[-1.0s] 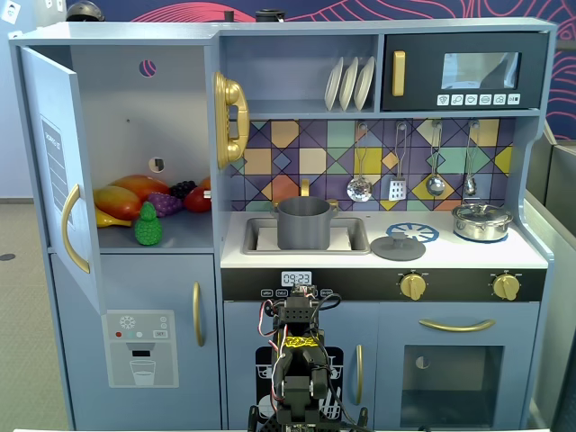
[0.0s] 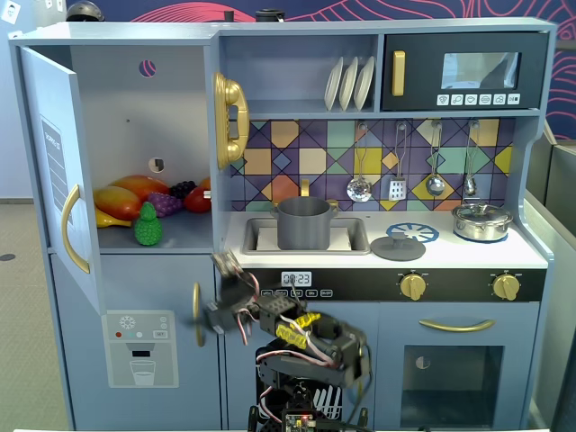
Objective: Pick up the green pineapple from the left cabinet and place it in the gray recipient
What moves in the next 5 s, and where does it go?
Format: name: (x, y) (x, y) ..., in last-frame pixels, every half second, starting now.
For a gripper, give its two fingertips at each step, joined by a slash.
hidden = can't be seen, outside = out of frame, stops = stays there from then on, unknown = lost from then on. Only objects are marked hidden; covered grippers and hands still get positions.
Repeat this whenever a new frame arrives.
green toy pineapple: (148, 225) (148, 225) (148, 225) (165, 215) (207, 190) (249, 165) hidden hidden (297, 220) stops
black robot gripper: (177, 321)/(182, 319) (144, 251)/(162, 246) (133, 238)/(167, 227) (147, 227)/(180, 217) (189, 194)/(221, 188) (232, 162)/(263, 159) (257, 173)/(287, 172) (282, 185)/(310, 185) (288, 238)/(309, 238) (292, 303)/(303, 303) (293, 314)/(301, 314)

